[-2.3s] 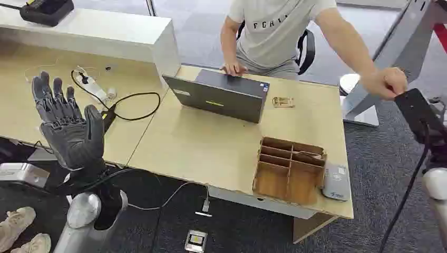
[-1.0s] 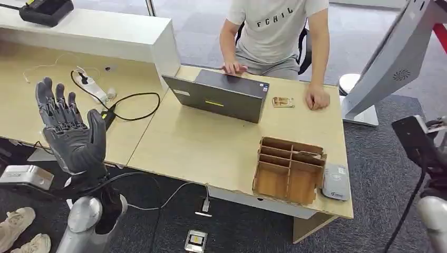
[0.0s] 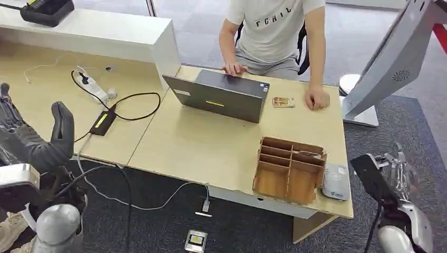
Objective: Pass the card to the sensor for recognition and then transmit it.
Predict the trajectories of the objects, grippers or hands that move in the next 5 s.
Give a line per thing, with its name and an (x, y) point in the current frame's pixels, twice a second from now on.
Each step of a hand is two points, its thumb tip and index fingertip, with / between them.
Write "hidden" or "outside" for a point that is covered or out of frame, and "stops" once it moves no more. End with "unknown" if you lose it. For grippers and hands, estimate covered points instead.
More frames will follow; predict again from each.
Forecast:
white ID card: hidden hidden hidden hidden hidden hidden hidden hidden (398, 90) (360, 87) (318, 89)
left robot hand: (58, 104)/(0, 93) (50, 100)/(0, 93) (41, 96)/(0, 94) (35, 93)/(0, 94) (38, 96)/(0, 92) (41, 99)/(0, 89) (44, 101)/(0, 88) (49, 104)/(0, 90) (53, 108)/(0, 92) (53, 111)/(0, 95) (54, 112)/(0, 95)
right robot hand: (365, 166)/(371, 159) (359, 172)/(365, 165) (352, 177)/(359, 171) (349, 175)/(357, 169) (359, 144)/(367, 135) (368, 112)/(377, 101) (380, 88)/(389, 75) (399, 94)/(407, 82) (411, 97)/(423, 85) (412, 97)/(436, 81) (417, 94)/(445, 80)
human hand on the right: (307, 103)/(312, 109) (307, 103)/(312, 109) (307, 103)/(312, 109) (308, 102)/(313, 108) (318, 94)/(319, 103) (327, 87)/(325, 99) (343, 83)/(340, 95) (384, 90)/(389, 92) (395, 92)/(401, 90) (359, 87)/(358, 89) (321, 87)/(317, 92)

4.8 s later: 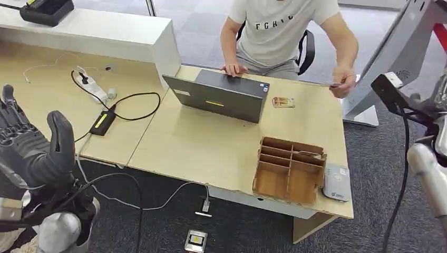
white ID card: (337, 85) (289, 94) (299, 91) (301, 91) (302, 92) hidden hidden hidden hidden hidden hidden
left robot hand: (54, 113)/(0, 96) (54, 110)/(0, 93) (49, 120)/(0, 103) (31, 126)/(0, 122) (21, 129)/(0, 131) (24, 125)/(0, 124) (32, 118)/(0, 113) (42, 113)/(0, 103) (48, 110)/(0, 95) stops
right robot hand: (412, 96)/(444, 79) (425, 92)/(446, 80) (412, 115)/(446, 94) (360, 150)/(406, 121) (334, 167)/(383, 132) (334, 173)/(383, 138) (337, 178)/(387, 145) (330, 175)/(370, 139) (325, 157)/(342, 117) (299, 158)/(310, 134) (298, 156)/(313, 137)
human hand on the right: (337, 84)/(332, 89) (295, 92)/(293, 97) (295, 87)/(303, 101) (277, 91)/(283, 102) (270, 93)/(276, 102) (283, 95)/(290, 105) (300, 98)/(306, 108) (300, 97)/(305, 104) stops

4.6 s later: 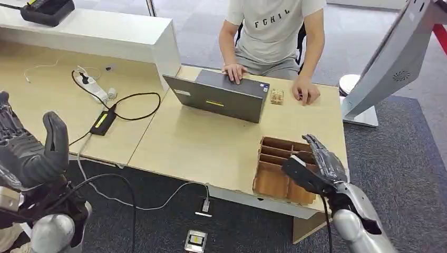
tan key card: (307, 154) (307, 154) (307, 154) (307, 154) (307, 154) (307, 154) (307, 153) (319, 137) (339, 120) hidden (364, 71)
left robot hand: (50, 114)/(0, 99) (48, 110)/(0, 96) (49, 109)/(0, 94) (52, 109)/(0, 94) (54, 109)/(0, 94) (55, 109)/(0, 94) (56, 110)/(0, 95) (56, 113)/(0, 94) (54, 111)/(0, 91) (53, 110)/(1, 90) (61, 111)/(3, 83)
right robot hand: (293, 158)/(304, 137) (299, 155)/(315, 137) (302, 154)/(318, 137) (302, 154)/(316, 136) (303, 155)/(313, 139) (303, 157)/(308, 151) (302, 155)/(305, 149) (314, 139)/(316, 132) (343, 111)/(345, 102) (357, 85)/(360, 76) (361, 76)/(365, 67)
human hand on the right: (298, 98)/(304, 105) (298, 98)/(303, 105) (298, 98)/(303, 105) (298, 98)/(303, 105) (298, 98)/(303, 105) (298, 98)/(303, 105) (298, 98)/(303, 105) (298, 98)/(303, 105) (303, 91)/(307, 103) (327, 83)/(325, 102) (354, 82)/(348, 98)

